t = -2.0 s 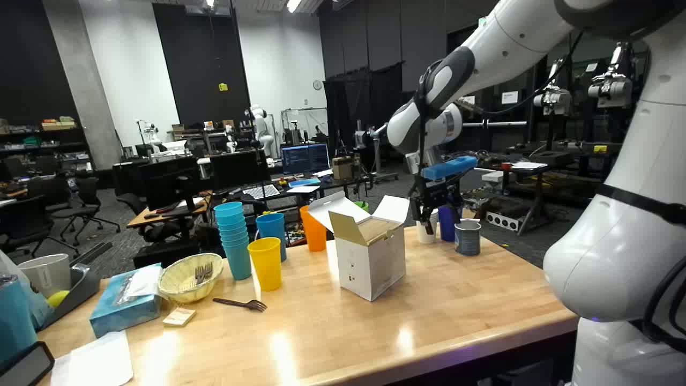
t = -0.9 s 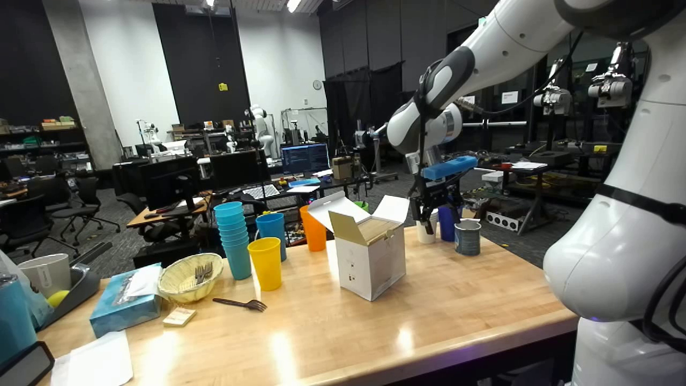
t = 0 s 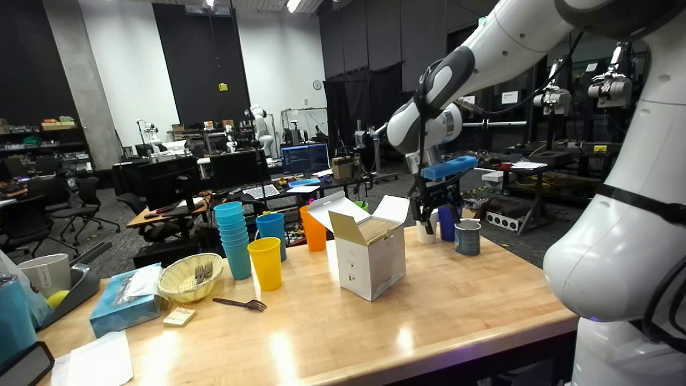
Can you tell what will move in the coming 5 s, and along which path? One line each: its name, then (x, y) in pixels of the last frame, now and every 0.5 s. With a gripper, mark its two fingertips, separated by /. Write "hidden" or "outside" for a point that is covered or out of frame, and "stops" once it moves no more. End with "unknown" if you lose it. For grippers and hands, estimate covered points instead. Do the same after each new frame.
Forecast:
gripper: (457, 224)/(432, 234) (457, 224)/(432, 234) (457, 224)/(432, 234) (449, 226)/(424, 236) (422, 218)/(394, 228) (419, 206)/(390, 215) (402, 195)/(376, 207) (385, 185)/(360, 200) (371, 184)/(348, 200) (367, 191)/(345, 209) (368, 202)/(348, 223)

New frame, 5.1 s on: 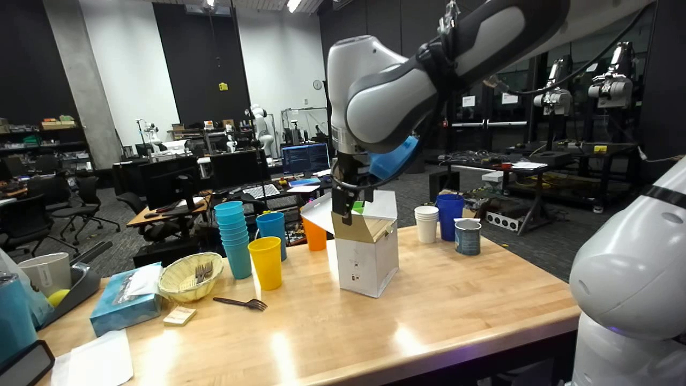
gripper: (368, 203)/(348, 224) (362, 201)/(344, 223) (365, 203)/(348, 226) (367, 197)/(350, 220) (377, 191)/(360, 214) (385, 209)/(369, 231) stops

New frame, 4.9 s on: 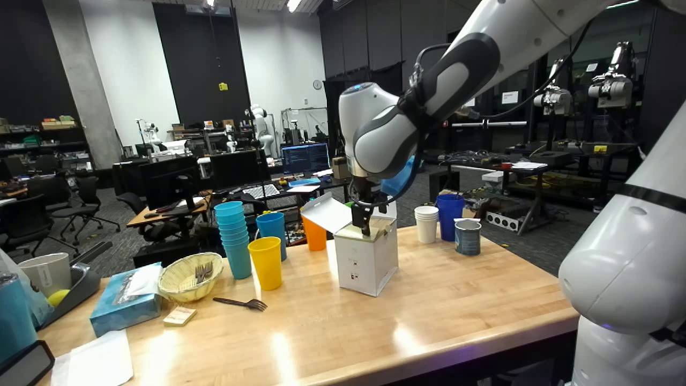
gripper: (382, 214)/(367, 234) (377, 201)/(361, 221) (373, 191)/(357, 210) (377, 171)/(358, 189) (390, 166)/(370, 179) (403, 169)/(385, 178) (404, 171)/(386, 180) (404, 172)/(386, 181) (404, 177)/(386, 183) (401, 178)/(385, 183) (397, 188)/(381, 193)

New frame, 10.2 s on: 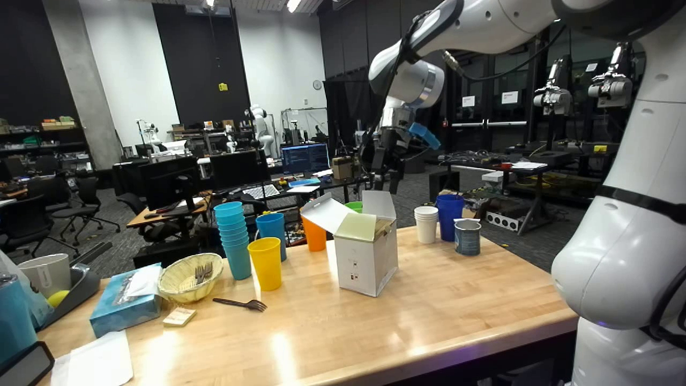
gripper: (392, 195)/(379, 192) (384, 201)/(375, 202) (376, 211)/(369, 214) (371, 207)/(364, 212) (369, 212)/(362, 216) (369, 225)/(363, 228) (367, 225)/(363, 229) (363, 225)/(364, 236) (360, 225)/(363, 239) (359, 224)/(363, 238) (359, 212)/(363, 226)

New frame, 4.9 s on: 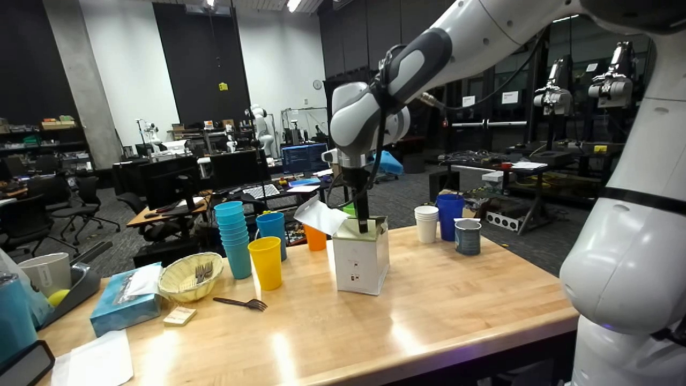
gripper: (359, 217)/(364, 232) (353, 196)/(354, 210) (328, 194)/(322, 214) (321, 213)/(312, 237) (325, 216)/(315, 242) (326, 211)/(316, 239) (325, 208)/(315, 238) (326, 199)/(316, 230) (327, 194)/(316, 224) (332, 186)/(318, 216) (344, 184)/(327, 211)

